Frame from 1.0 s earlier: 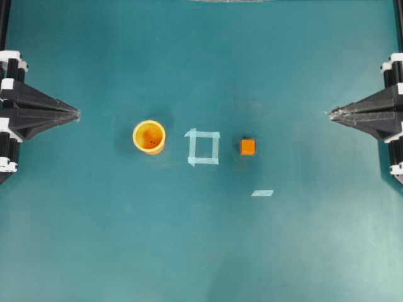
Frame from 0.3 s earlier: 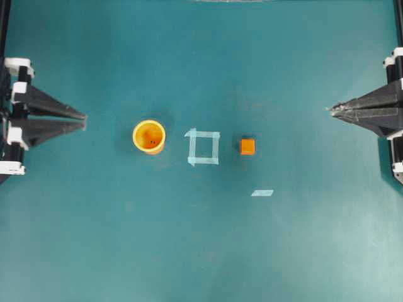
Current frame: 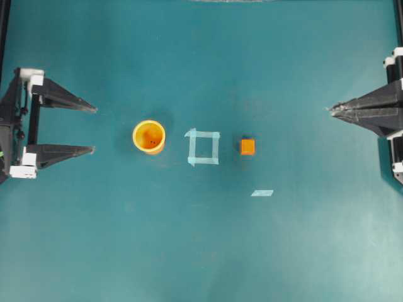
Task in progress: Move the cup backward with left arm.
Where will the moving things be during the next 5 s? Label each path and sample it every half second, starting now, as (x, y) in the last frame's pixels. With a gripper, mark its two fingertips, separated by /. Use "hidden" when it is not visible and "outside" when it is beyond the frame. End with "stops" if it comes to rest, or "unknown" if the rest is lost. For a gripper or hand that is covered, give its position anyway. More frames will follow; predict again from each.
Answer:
orange cup: (149, 137) (149, 137) (149, 137) (151, 138) (151, 137) (152, 137) (155, 138) (156, 115) (158, 78) (159, 50) (151, 21)
robot's left gripper: (96, 103)/(93, 152) (107, 101)/(107, 144) (132, 116)/(132, 155) (142, 122)/(143, 160) (154, 119)/(155, 156) (161, 122)/(163, 156) (165, 125)/(166, 156) (165, 102)/(169, 133) (164, 61)/(174, 89) (162, 35)/(175, 60) (153, 6)/(169, 29)
robot's right gripper: (341, 119)/(339, 102) (345, 118)/(343, 101) (352, 115)/(351, 98) (358, 113)/(356, 95) stops

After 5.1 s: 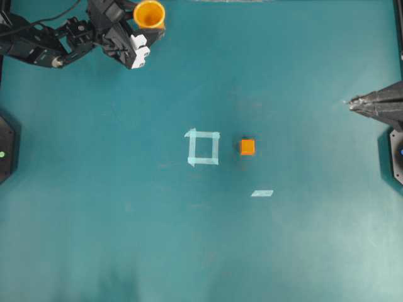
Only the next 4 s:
orange cup: (150, 15) (146, 6) (145, 4) (143, 2) stops
robot's left gripper: (151, 1)/(168, 24) outside/(164, 14) outside/(163, 13) outside/(162, 11) stops

